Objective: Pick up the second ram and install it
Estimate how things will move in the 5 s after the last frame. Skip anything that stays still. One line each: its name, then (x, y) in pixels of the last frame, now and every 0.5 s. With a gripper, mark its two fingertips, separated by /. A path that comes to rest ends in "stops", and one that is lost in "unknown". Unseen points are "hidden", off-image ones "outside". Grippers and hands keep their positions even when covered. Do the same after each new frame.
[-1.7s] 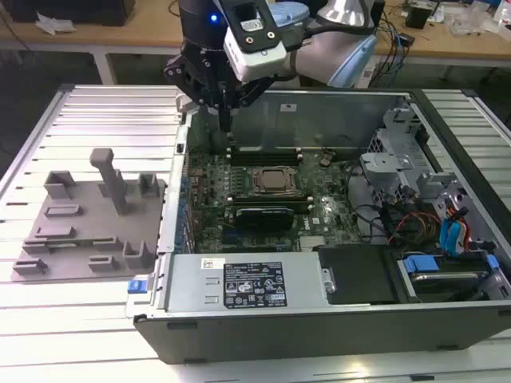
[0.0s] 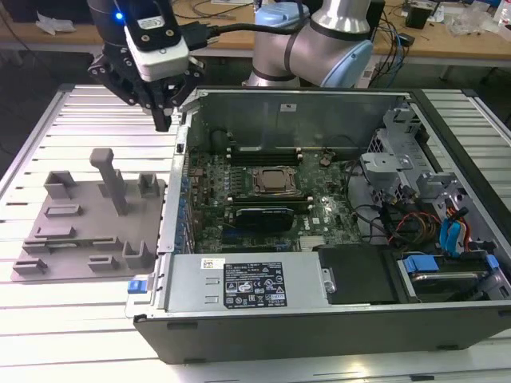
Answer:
gripper: (168, 128)/(168, 128) (154, 128)/(154, 128) (140, 128)/(140, 128) (120, 128)/(120, 128) (102, 129)/(102, 129) (79, 129)/(79, 129) (59, 129)/(59, 129) (48, 129)/(48, 129) (33, 129)/(33, 129) (17, 130)/(17, 130) (10, 130)/(10, 130)

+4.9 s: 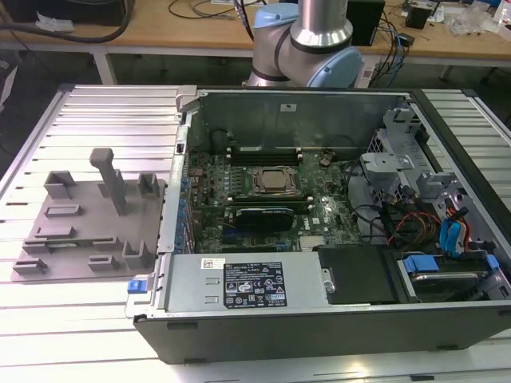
gripper: (10, 130)/(10, 130) (30, 131)/(30, 131) (38, 140)/(38, 140) (38, 140)/(38, 140) (38, 140)/(38, 140) (38, 140)/(38, 140) (38, 140)/(38, 140) stops

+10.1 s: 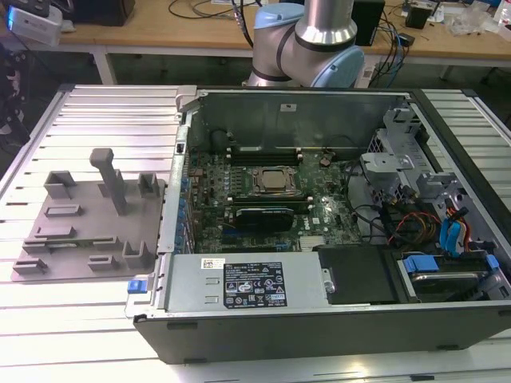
gripper: (28, 142)/(28, 142) (28, 142)/(28, 142) (28, 141)/(28, 142) (31, 137)/(25, 146) (34, 141)/(28, 150) (37, 146)/(30, 155) (39, 149)/(32, 159) (40, 152)/(34, 161) (41, 155)/(35, 164) (42, 157)/(36, 166) (43, 159)/(37, 168)

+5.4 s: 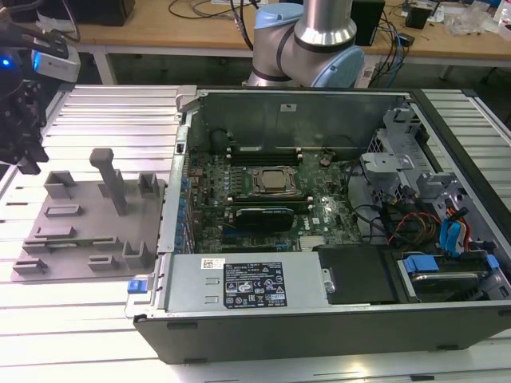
gripper: (44, 161)/(39, 171) (46, 164)/(40, 173) (47, 167)/(41, 176) (48, 169)/(43, 178) (50, 172)/(44, 181) (51, 175)/(46, 184) (53, 179)/(48, 188) (55, 182)/(50, 191) (56, 184)/(51, 193) (57, 187)/(52, 196) (58, 189)/(54, 198)

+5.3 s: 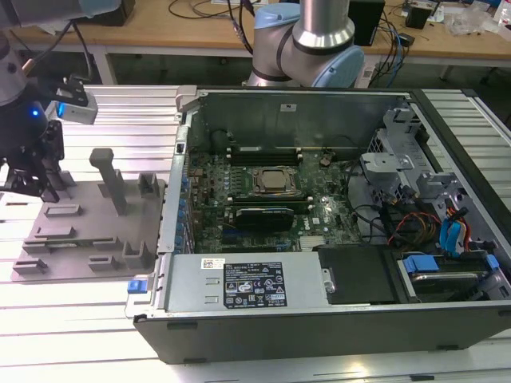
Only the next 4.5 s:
gripper: (59, 191)/(55, 200) (61, 195)/(57, 204) (61, 205)/(57, 214) (62, 210)/(58, 219) (63, 216)/(59, 225) (63, 222)/(60, 231) (65, 228)/(62, 238) (66, 234)/(63, 244) (67, 236)/(65, 245) (70, 233)/(67, 242)

